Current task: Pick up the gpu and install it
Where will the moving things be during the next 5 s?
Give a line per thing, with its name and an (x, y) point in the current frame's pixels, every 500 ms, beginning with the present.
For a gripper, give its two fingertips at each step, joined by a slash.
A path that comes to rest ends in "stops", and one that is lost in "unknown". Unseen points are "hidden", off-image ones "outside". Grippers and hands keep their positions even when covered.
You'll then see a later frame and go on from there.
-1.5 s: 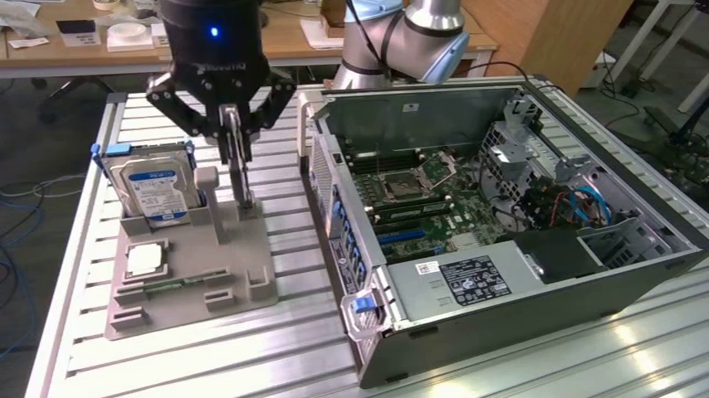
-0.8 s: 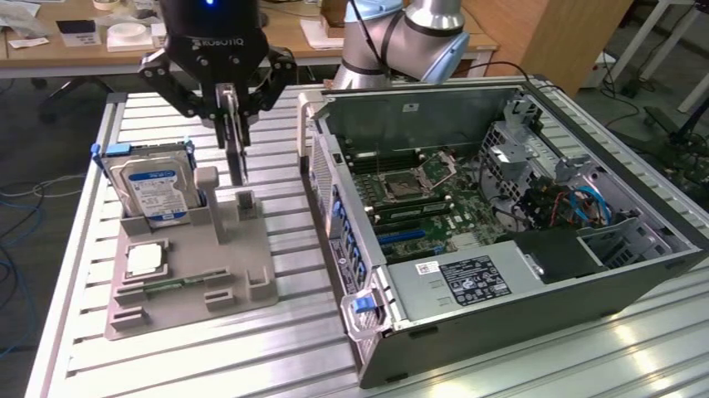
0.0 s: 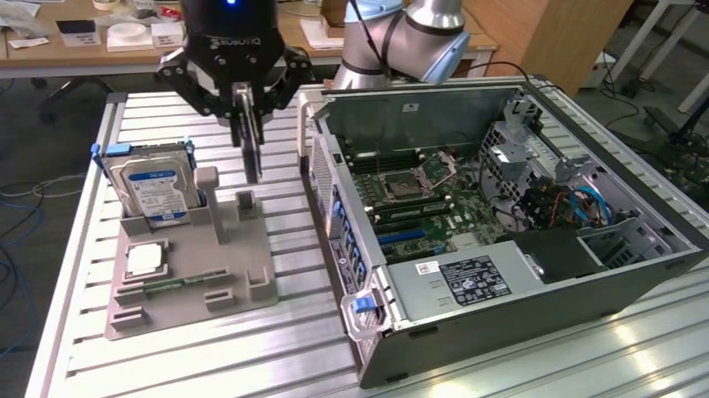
graphics card: (249, 134) (270, 132) (290, 130) (311, 127) (331, 125) (351, 122) (369, 120) (388, 118) (404, 116) (420, 115) (436, 113)
gripper: (255, 142)/(238, 144) (273, 140)/(256, 142) (290, 139)/(274, 141) (310, 137)/(294, 139) (330, 136)/(314, 137) (348, 134)/(333, 136) (367, 133)/(352, 134) (384, 131)/(370, 133) (401, 130)/(387, 132) (418, 129)/(404, 130) (434, 128)/(421, 129)

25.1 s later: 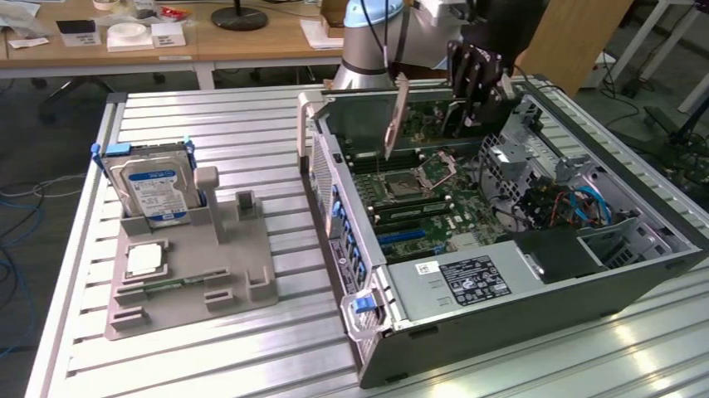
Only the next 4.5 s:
graphics card: (453, 118) (451, 125) (449, 132) (446, 137) (444, 143) (440, 148) (435, 153) (429, 159) (427, 166) (427, 174)
gripper: (455, 128)/(461, 137) (453, 134)/(458, 143) (451, 139)/(457, 148) (451, 145)/(456, 154) (449, 149)/(454, 158) (444, 155)/(449, 164) (441, 159)/(446, 168) (435, 165)/(441, 174) (432, 170)/(437, 180) (434, 179)/(439, 189)

